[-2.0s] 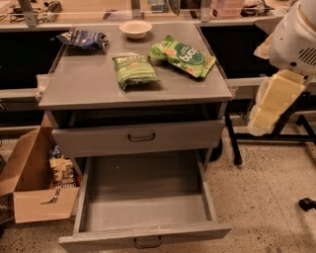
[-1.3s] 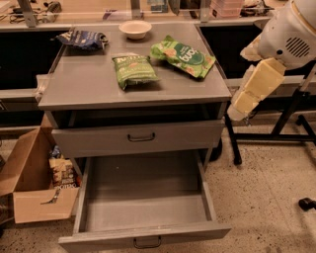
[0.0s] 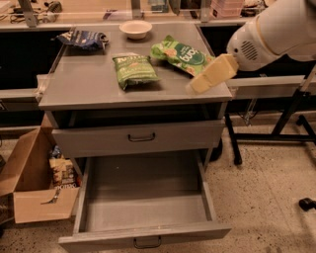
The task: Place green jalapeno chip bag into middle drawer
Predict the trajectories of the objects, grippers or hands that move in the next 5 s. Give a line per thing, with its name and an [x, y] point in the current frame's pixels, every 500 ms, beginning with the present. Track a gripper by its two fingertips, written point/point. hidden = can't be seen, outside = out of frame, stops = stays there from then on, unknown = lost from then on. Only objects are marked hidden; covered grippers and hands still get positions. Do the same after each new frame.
green jalapeno chip bag: [135, 71] [135, 71] [135, 71] [135, 71] [135, 71] [135, 71] [135, 71] [135, 71] [135, 69] [136, 68] [138, 65]
robot gripper: [190, 89]/[229, 51] [170, 74]/[215, 47] [167, 69]/[212, 44] [152, 76]/[193, 52] [141, 80]/[177, 58] [135, 81]/[169, 61] [130, 81]/[164, 63] [124, 81]/[159, 65] [126, 80]/[154, 67] [133, 79]/[150, 70] [140, 75]/[145, 71]

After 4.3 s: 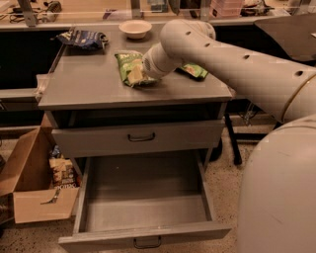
green jalapeno chip bag: [136, 68] [137, 66] [137, 60] [140, 56] [150, 55] [142, 68] [132, 108] [137, 119] [153, 151] [162, 167] [163, 171]
robot gripper: [130, 80]/[152, 69] [137, 76]/[147, 71] [140, 70]/[146, 66] [144, 66]/[150, 61] [154, 65]/[159, 60] [150, 79]/[156, 72] [150, 117]/[155, 109] [155, 128]/[159, 119] [169, 160]/[173, 151] [178, 176]/[181, 168] [178, 180]/[181, 172]

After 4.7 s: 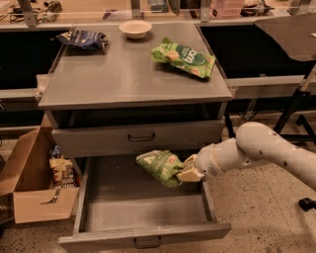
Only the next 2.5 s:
green jalapeno chip bag: [162, 167] [163, 173] [166, 178] [170, 182] [175, 184] [178, 185]
robot gripper: [178, 176]/[181, 168] [179, 181]/[182, 174] [180, 187]/[183, 179] [181, 194]/[185, 182] [182, 200]/[187, 178] [183, 205]/[189, 176]

